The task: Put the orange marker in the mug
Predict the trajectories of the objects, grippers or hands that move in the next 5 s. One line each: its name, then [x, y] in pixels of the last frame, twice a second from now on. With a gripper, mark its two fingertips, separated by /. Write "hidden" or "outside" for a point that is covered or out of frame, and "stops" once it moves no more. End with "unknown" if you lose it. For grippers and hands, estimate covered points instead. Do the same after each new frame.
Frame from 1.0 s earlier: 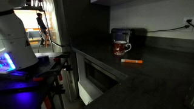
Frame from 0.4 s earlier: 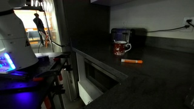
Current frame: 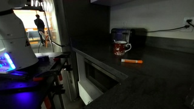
orange marker: [132, 61] [132, 61] [132, 61] [132, 61] [132, 61] [133, 60] [137, 52] [129, 37] [119, 30] [111, 28] [110, 27]
gripper: outside [104, 27]/[105, 26] [113, 47]/[113, 43] [125, 58]/[123, 53] [132, 64]/[130, 59] [134, 63]/[133, 62] [140, 54]/[139, 53] [131, 38]/[130, 37] [121, 31]/[119, 30] [114, 28]/[112, 28] [111, 27]/[109, 27]

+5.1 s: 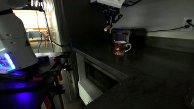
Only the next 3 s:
orange marker: [109, 26] [111, 25] [114, 24] [111, 25] [115, 29] [120, 37] [119, 46]
gripper: [111, 27]/[109, 27] [113, 25]/[111, 25] [115, 23]/[113, 23] [112, 24]/[110, 23] [116, 29]/[114, 29] [122, 35]/[120, 35] [126, 35]/[120, 35]

